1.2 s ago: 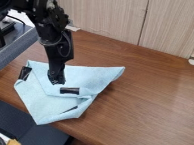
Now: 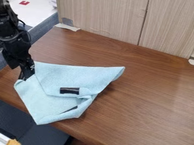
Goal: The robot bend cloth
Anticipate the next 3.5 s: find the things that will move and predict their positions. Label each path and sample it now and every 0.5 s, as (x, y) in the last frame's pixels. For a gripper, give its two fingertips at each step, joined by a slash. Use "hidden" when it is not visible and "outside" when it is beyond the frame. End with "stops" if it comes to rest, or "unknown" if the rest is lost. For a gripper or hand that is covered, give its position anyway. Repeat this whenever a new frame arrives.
light blue cloth: (62, 89) (62, 89) (58, 87) (54, 86) (64, 81) (81, 82) (87, 87) (88, 90)
black robot gripper: (28, 77)/(13, 68) (29, 85)/(14, 77) (23, 85)/(15, 78) (18, 81)/(15, 77) (45, 66)/(43, 63) (82, 73)/(74, 68) (90, 93)/(82, 86) (90, 108)/(84, 100)

